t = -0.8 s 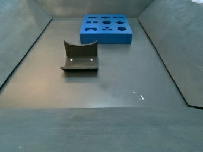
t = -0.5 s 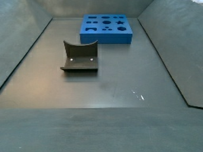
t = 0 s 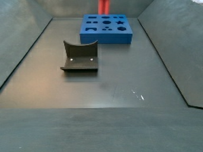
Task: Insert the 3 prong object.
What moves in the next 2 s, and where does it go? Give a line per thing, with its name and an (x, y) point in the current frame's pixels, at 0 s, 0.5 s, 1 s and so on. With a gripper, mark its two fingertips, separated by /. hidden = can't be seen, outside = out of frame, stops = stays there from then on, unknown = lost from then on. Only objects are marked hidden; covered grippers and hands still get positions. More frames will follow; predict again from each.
red three-prong peg: (104, 4) (106, 9) (107, 13) (108, 19) (108, 26)
robot gripper: outside outside outside (101, 18)/(116, 18) (101, 26)/(115, 26)

